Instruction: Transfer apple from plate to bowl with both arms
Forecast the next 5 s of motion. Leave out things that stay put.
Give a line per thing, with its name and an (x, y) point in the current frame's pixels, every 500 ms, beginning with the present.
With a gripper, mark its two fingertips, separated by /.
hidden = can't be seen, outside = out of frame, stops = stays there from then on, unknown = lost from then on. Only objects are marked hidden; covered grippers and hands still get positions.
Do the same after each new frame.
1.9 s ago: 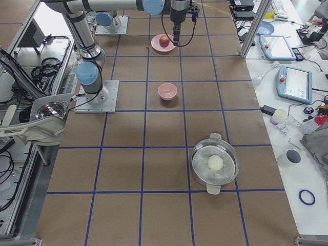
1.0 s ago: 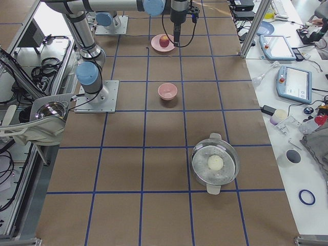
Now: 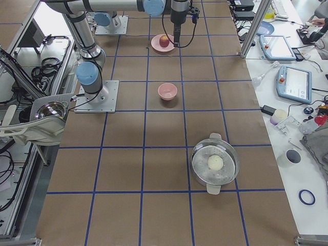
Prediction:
red apple: (164, 42) (164, 42) (164, 42) hidden hidden (164, 41) (168, 37) (171, 32) (173, 30) stops
pink bowl: (168, 92) (168, 92) (168, 92) (168, 92) (168, 92) (168, 92) (168, 90) (168, 88) (169, 82) (170, 72) (171, 63)
robot's left gripper: outside (173, 7)/(174, 14) (171, 23)/(172, 30) (169, 32)/(169, 40) (168, 37)/(168, 44) (167, 38)/(167, 46) (170, 37)/(169, 43) (175, 29)/(175, 35) stops
robot's right gripper: (177, 36)/(176, 47) (176, 37)/(176, 47) (179, 41)/(178, 51) (181, 62)/(179, 73) (175, 80)/(172, 91) (169, 88)/(167, 99) (168, 91)/(166, 100) (166, 95)/(166, 97) (169, 88)/(169, 89) (170, 73)/(170, 73) (169, 69)/(169, 70)

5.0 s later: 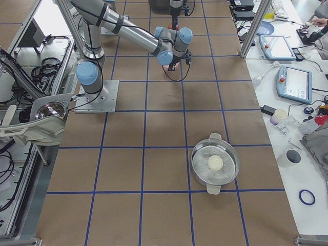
red apple: (173, 29) (173, 29) hidden hidden hidden hidden (168, 60) stops
robot's left gripper: (176, 27)/(176, 33) (176, 27)/(176, 33) (174, 30)/(175, 36) (173, 37)/(175, 44) (173, 47)/(176, 53) (171, 51)/(173, 58) (169, 54)/(171, 61) (170, 57)/(172, 64) (171, 55)/(173, 63) (172, 48)/(174, 56) (167, 34)/(169, 42)
robot's right gripper: (169, 69)/(169, 70) (167, 67)/(167, 68) (174, 63)/(174, 71) (183, 65)/(182, 76) (182, 65)/(181, 76) (181, 66)/(180, 77) (181, 65)/(181, 77) (182, 65)/(181, 76) (182, 64)/(180, 75) (182, 63)/(181, 74) (187, 48)/(187, 60)

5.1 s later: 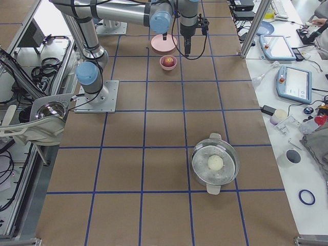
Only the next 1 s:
robot's left gripper: (166, 32)/(167, 39) (166, 17)/(165, 25) outside/(175, 2)
robot's right gripper: (186, 44)/(187, 56) (183, 39)/(184, 49) (180, 35)/(181, 46)

